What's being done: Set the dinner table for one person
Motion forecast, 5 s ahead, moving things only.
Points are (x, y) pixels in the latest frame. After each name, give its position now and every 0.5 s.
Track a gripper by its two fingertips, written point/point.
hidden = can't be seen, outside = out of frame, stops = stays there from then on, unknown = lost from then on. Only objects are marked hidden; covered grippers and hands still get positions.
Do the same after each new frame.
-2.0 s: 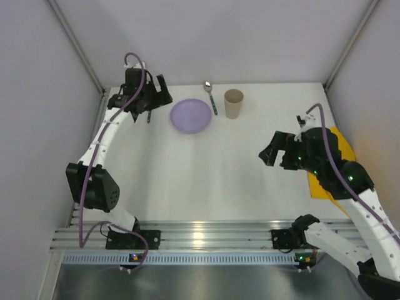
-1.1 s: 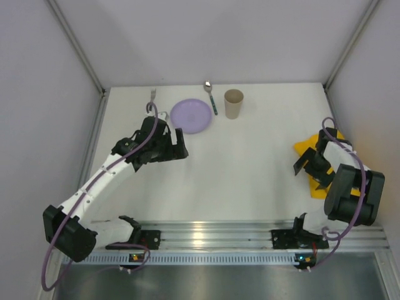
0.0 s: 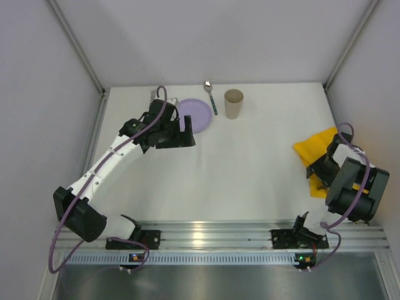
yellow cloth placemat: (328, 165) (326, 164) (253, 171) (234, 168) (233, 167) (233, 167) (234, 168) (230, 170) (232, 176) stops
robot's left gripper: (174, 145)/(195, 144) (179, 149)/(200, 149) (177, 151)/(199, 149) (171, 164)/(193, 161) (170, 166)/(190, 166) (190, 160)/(197, 160) (192, 172)/(192, 172) (161, 170)/(161, 170) (151, 190)/(171, 179) (175, 153)/(192, 149) (193, 146)/(193, 145)
robot's right gripper: (309, 178)/(318, 188) (307, 180)/(307, 180) (221, 149)/(227, 152) (209, 158)/(228, 162) (252, 170)/(271, 177) (260, 172)/(279, 180) (258, 177)/(258, 177) (289, 178)/(289, 178) (279, 177)/(298, 187) (279, 163)/(299, 174) (279, 166)/(298, 177)

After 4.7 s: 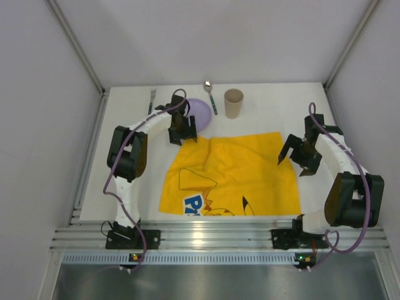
yellow cloth placemat: (232, 176) (230, 177) (220, 173) (214, 170) stops
purple plate: (191, 116) (191, 116) (191, 116) (191, 116) (191, 116) (198, 116) (208, 132) (212, 162) (208, 188) stops
beige cup: (233, 104) (233, 104) (233, 104) (233, 104) (233, 104) (233, 104) (233, 104) (230, 103) (218, 104) (206, 112) (202, 118)
robot's left gripper: (182, 145)/(197, 142) (190, 149)/(190, 149) (158, 144)/(158, 144) (151, 135)/(165, 133) (163, 117)/(175, 113) (181, 119)/(181, 119) (181, 118)/(181, 118) (191, 175)/(191, 175) (179, 182)/(190, 181) (182, 166)/(196, 165) (185, 107)/(196, 104)
robot's right gripper: (279, 164)/(299, 174) (278, 167)/(297, 178) (270, 166)/(289, 176) (265, 177)/(284, 186) (269, 170)/(288, 179) (270, 171)/(291, 179) (259, 109)/(277, 118) (242, 100)/(256, 110) (236, 101)/(250, 110) (222, 91)/(236, 99) (246, 133)/(263, 142)

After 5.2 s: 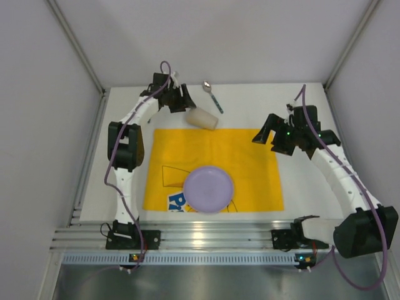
beige cup: (202, 118) (208, 115) (219, 114) (228, 146) (238, 161) (240, 164) (240, 164) (243, 145) (251, 140) (255, 140) (255, 140)
robot's left gripper: (187, 110)/(196, 106) (203, 115)/(204, 114) (219, 116)/(220, 116) (235, 158)/(235, 158) (238, 166)/(243, 175) (236, 151)/(248, 170) (176, 118)/(199, 123) (148, 121)/(170, 119) (147, 107)/(167, 102) (146, 108)/(163, 104) (148, 113)/(163, 110)
robot's right gripper: (254, 140)/(271, 148) (258, 149)/(276, 157) (256, 137)/(274, 145) (261, 150)/(280, 158) (266, 162)/(285, 169) (266, 157)/(287, 164) (242, 155)/(260, 159) (253, 146)/(253, 146) (263, 134)/(263, 134) (257, 135)/(273, 137) (266, 123)/(288, 127)

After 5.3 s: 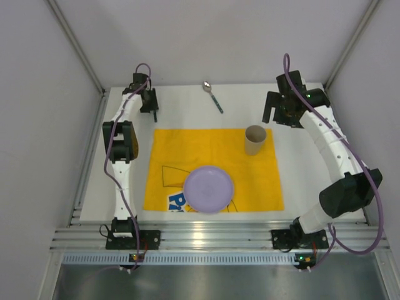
green-handled fork: (154, 105) (149, 107) (158, 133) (168, 164) (171, 173) stops
robot's left gripper: (150, 112)/(157, 110) (149, 112)/(149, 112) (160, 125)/(160, 125) (168, 175)/(169, 175) (168, 142)/(189, 138) (198, 109)/(216, 104) (213, 105)/(229, 98) (204, 106)/(221, 101) (185, 112)/(203, 111) (161, 111)/(181, 106) (157, 142)/(177, 137)
robot's right gripper: (268, 121)/(291, 125) (268, 122)/(291, 126) (270, 126)/(294, 131) (273, 140)/(297, 145) (276, 150)/(300, 155) (289, 164)/(314, 171) (293, 165)/(318, 174) (290, 165)/(316, 173) (272, 125)/(297, 130) (213, 92)/(230, 97) (202, 104)/(218, 108)

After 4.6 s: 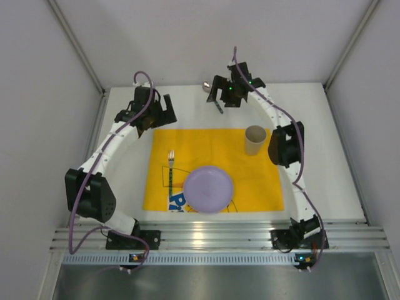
green-handled spoon: (213, 97) (213, 97) (213, 97) (212, 97) (218, 97) (236, 103) (247, 106) (247, 106) (249, 106) (255, 107) (286, 98)
robot's left gripper: (156, 123)/(176, 118) (156, 143)/(176, 138) (155, 142)/(175, 136) (152, 141)/(171, 135) (148, 140)/(167, 133) (154, 139)/(172, 132) (157, 144)/(175, 138) (158, 147)/(176, 141) (152, 147)/(171, 141) (151, 148)/(170, 142) (154, 153)/(172, 146)
robot's right gripper: (207, 101)/(223, 105) (205, 104)/(221, 108) (206, 102)/(223, 104) (211, 108)/(219, 110) (220, 110)/(221, 111) (235, 116)/(236, 116) (284, 135)/(284, 135) (241, 99)/(257, 101) (245, 110)/(255, 111) (258, 113)/(258, 113) (284, 107)/(284, 107)

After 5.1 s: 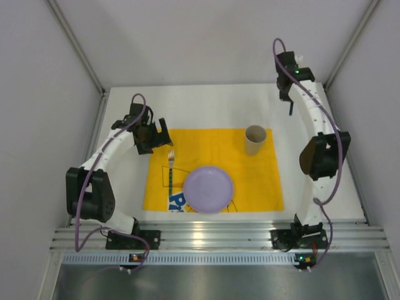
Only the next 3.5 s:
green-handled spoon: (292, 95) (278, 154) (261, 180) (246, 180) (240, 178) stops
robot's left gripper: (154, 152)/(172, 145) (143, 150)/(163, 142) (132, 165)/(152, 154) (130, 173)/(150, 162) (131, 172)/(151, 162) (135, 160)/(155, 152) (134, 149)/(154, 140) (132, 144)/(153, 136)
robot's right gripper: (292, 100)/(292, 100) (276, 161)/(276, 161) (263, 194)/(263, 194) (244, 186)/(244, 186) (235, 181)/(249, 183) (256, 182)/(272, 179) (291, 190)/(305, 193) (287, 185)/(307, 190)

